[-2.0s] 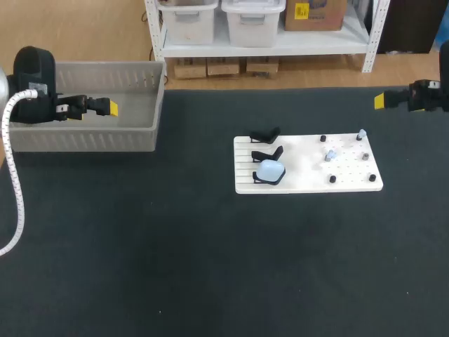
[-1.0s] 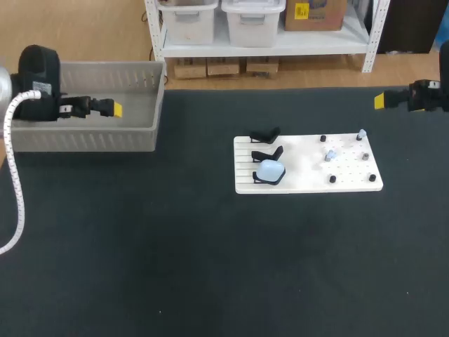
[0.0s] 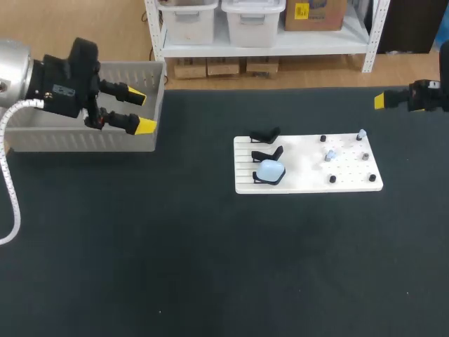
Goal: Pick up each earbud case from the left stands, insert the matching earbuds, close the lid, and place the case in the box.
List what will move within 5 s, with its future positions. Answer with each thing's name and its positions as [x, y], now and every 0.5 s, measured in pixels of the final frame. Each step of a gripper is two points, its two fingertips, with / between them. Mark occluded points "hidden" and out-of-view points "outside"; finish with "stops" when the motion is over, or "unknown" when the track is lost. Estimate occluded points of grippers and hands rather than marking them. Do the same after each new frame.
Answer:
robot's left gripper: [144, 101]/[153, 125] [146, 101]/[153, 124] [181, 129]/[180, 159] [212, 142]/[208, 171] [212, 141]/[208, 170] [235, 151]/[230, 181] [245, 154]/[240, 184] [253, 161]/[251, 192] [259, 166]/[259, 188] [262, 163]/[262, 180] [265, 165]/[265, 180]

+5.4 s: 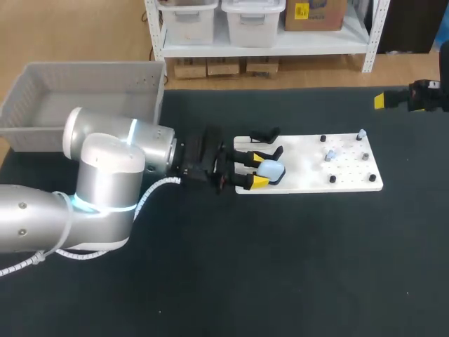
light blue earbud case: [270, 171] [270, 171] [271, 171] [272, 170] [277, 165] [282, 159] [288, 156] [295, 161] [295, 166] stops
robot's left gripper: [267, 166]/[267, 180] [270, 164]/[270, 179] [271, 166]/[270, 176] [272, 166]/[272, 176] [272, 168]/[272, 175] [278, 158]/[277, 167] [292, 152]/[291, 162] [301, 157]/[301, 167] [295, 163]/[296, 173] stops
robot's right gripper: [377, 105]/[408, 107] [377, 105]/[408, 107] [377, 105]/[408, 107] [377, 105]/[408, 107] [377, 105]/[408, 107] [377, 105]/[408, 107] [377, 105]/[408, 107] [377, 105]/[408, 107] [377, 105]/[408, 107] [377, 105]/[408, 107] [374, 119]/[405, 118]

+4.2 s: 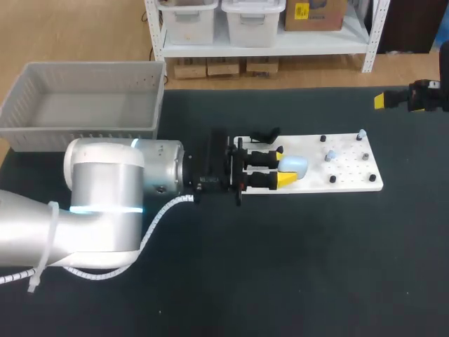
robot's right gripper: [377, 105]/[408, 107] [377, 105]/[408, 107] [372, 131]/[402, 126] [348, 164]/[377, 155] [323, 183]/[352, 174] [299, 187]/[329, 178] [294, 181]/[325, 173] [296, 178]/[327, 171] [295, 175]/[326, 169] [295, 158]/[327, 152] [320, 124]/[350, 109]

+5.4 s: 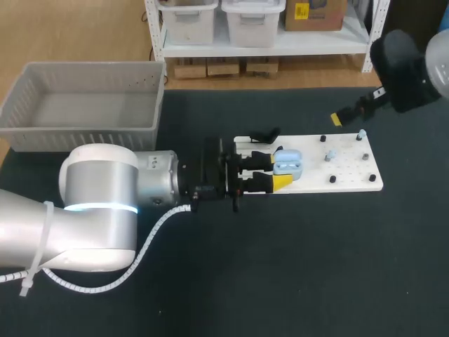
robot's right gripper: [336, 120]/[368, 102] [349, 129]/[381, 107] [348, 135]/[382, 113] [344, 135]/[377, 115] [345, 135]/[378, 115] [349, 137]/[382, 118] [352, 139]/[376, 122] [355, 141]/[371, 131] [357, 139]/[368, 132] [358, 139]/[368, 133] [361, 138]/[367, 135]

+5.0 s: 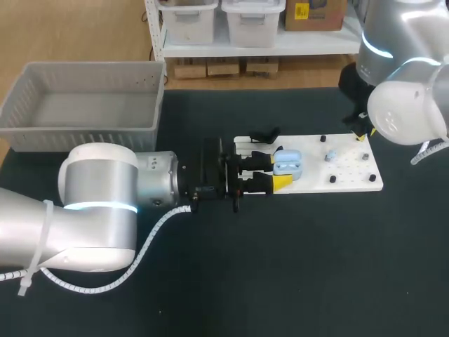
light blue earbud: hidden [382, 121] [378, 121] [373, 120] [371, 122] [364, 133] [357, 137] [355, 132] [333, 137] [310, 142] [305, 146]
robot's right gripper: [361, 138]/[367, 135] [371, 129]/[377, 126] [370, 126]/[377, 122] [369, 125]/[376, 121] [375, 123]/[384, 121] [355, 139]/[365, 139] [355, 145]/[364, 144] [352, 135]/[362, 135] [331, 145]/[342, 146] [306, 144]/[316, 147] [290, 156]/[299, 158]

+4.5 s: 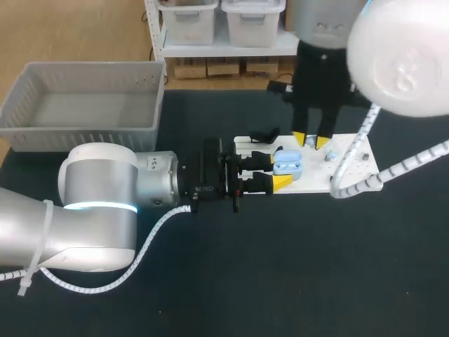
light blue earbud: [310, 142] [305, 146] [299, 149] [294, 153] [291, 157] [288, 159] [290, 160] [290, 161] [290, 162] [292, 165] [292, 166]
robot's right gripper: [306, 144]/[316, 147] [290, 156]/[299, 158] [286, 156]/[296, 159] [293, 154]/[302, 157] [290, 158]/[299, 161] [290, 159]/[298, 163] [291, 161]/[299, 165] [290, 161]/[298, 165] [292, 161]/[299, 164] [289, 165]/[299, 169] [291, 146]/[316, 157]

